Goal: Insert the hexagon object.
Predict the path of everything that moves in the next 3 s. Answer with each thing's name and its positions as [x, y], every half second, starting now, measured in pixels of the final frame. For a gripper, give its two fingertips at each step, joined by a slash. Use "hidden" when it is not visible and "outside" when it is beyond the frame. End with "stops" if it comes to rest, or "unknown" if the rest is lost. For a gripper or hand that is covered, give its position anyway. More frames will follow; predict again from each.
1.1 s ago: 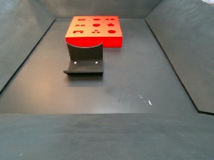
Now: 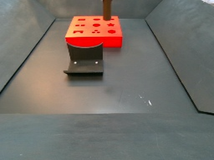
brown hexagonal peg: [107, 7] [108, 11] [110, 15] [113, 17] [114, 20] [115, 25] [111, 30]
robot gripper: [102, 1]/[112, 1] [103, 6]/[113, 5] [105, 11]/[115, 10] [108, 14]/[118, 13] [109, 17]/[118, 16] [111, 24]/[119, 23] [107, 29]/[116, 28]

